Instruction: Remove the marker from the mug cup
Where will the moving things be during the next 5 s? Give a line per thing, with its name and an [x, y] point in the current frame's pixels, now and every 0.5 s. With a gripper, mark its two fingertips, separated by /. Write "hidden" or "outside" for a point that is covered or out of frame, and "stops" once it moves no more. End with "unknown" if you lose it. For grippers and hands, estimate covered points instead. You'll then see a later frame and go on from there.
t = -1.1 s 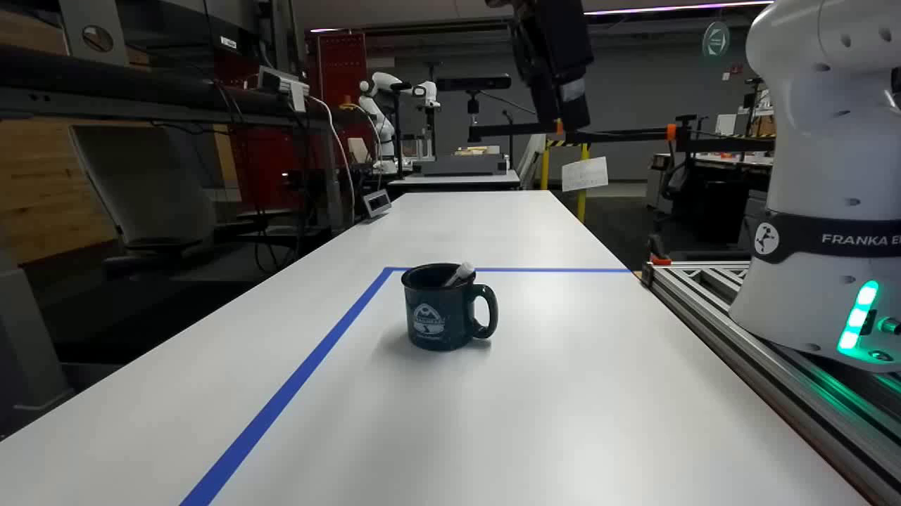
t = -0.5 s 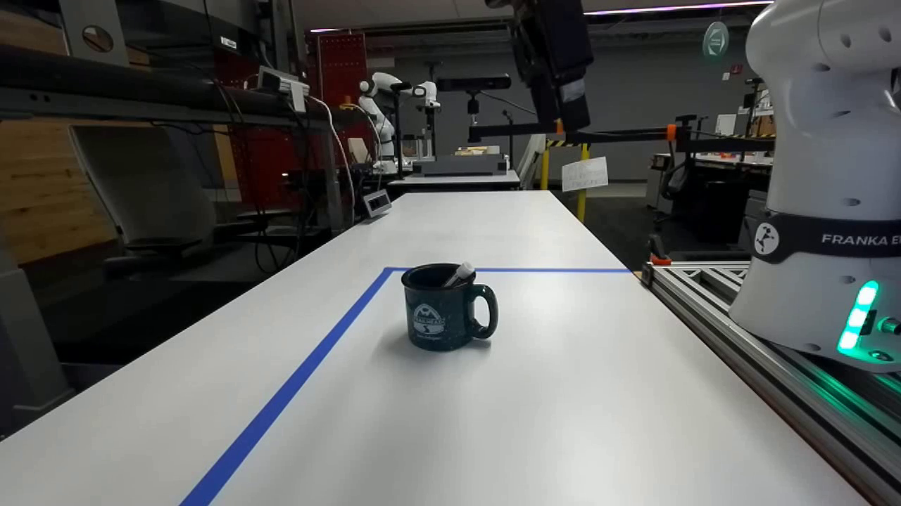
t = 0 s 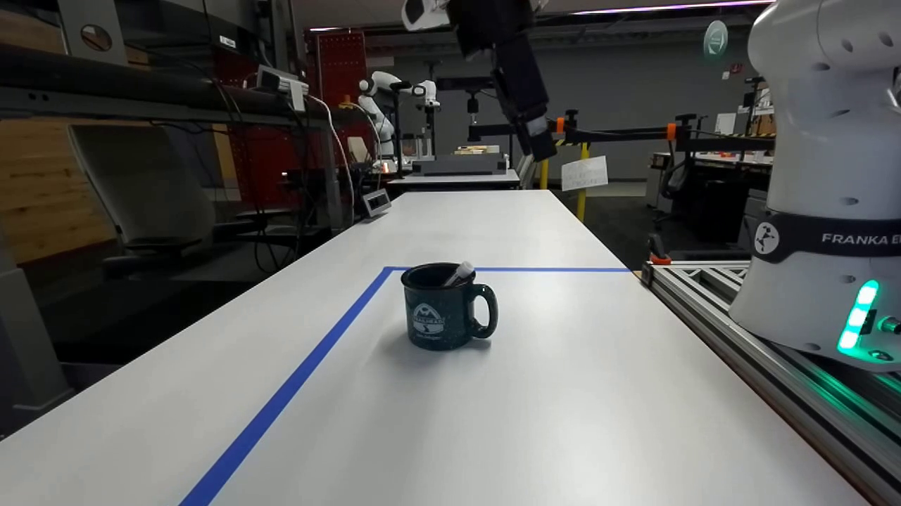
white marker with red cap: [443, 290] [443, 290] [443, 290] [443, 290] [443, 290] [443, 290] [443, 290] [445, 268] [447, 244] [450, 222] [457, 249]
gripper: [532, 154]/[545, 161] [486, 190]/[480, 196] [482, 202]/[476, 209] [465, 217]/[460, 226] [460, 242]/[455, 253] [453, 256]/[450, 266] [454, 268]/[452, 278] [453, 280]/[453, 284] [451, 246]/[450, 249] [464, 210]/[460, 212] [470, 243]/[464, 246]

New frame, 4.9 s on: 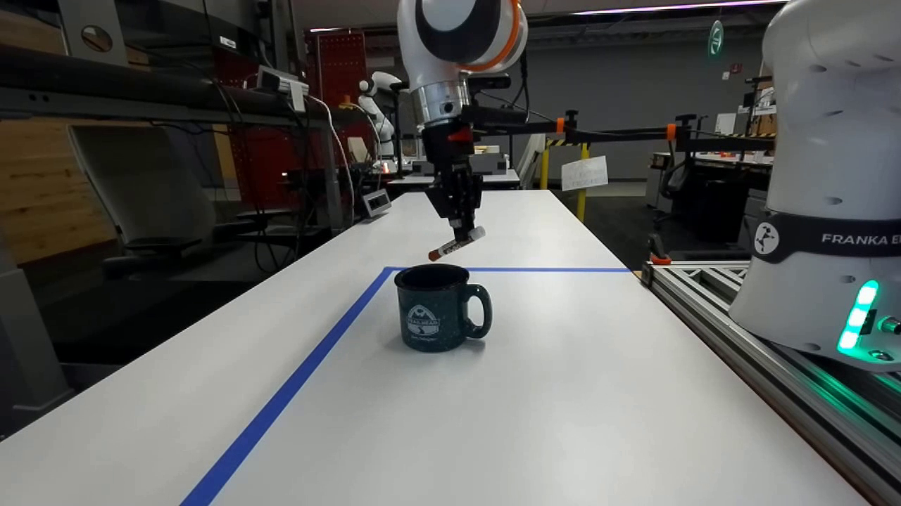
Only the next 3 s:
white marker with red cap: [456, 243] [461, 282] [465, 299] stops
gripper: [469, 237]/[464, 240] [476, 275]/[471, 279] [481, 281]/[472, 288] [474, 246]/[452, 261] [463, 209]/[451, 228] [451, 201]/[445, 220] [451, 202]/[446, 220]

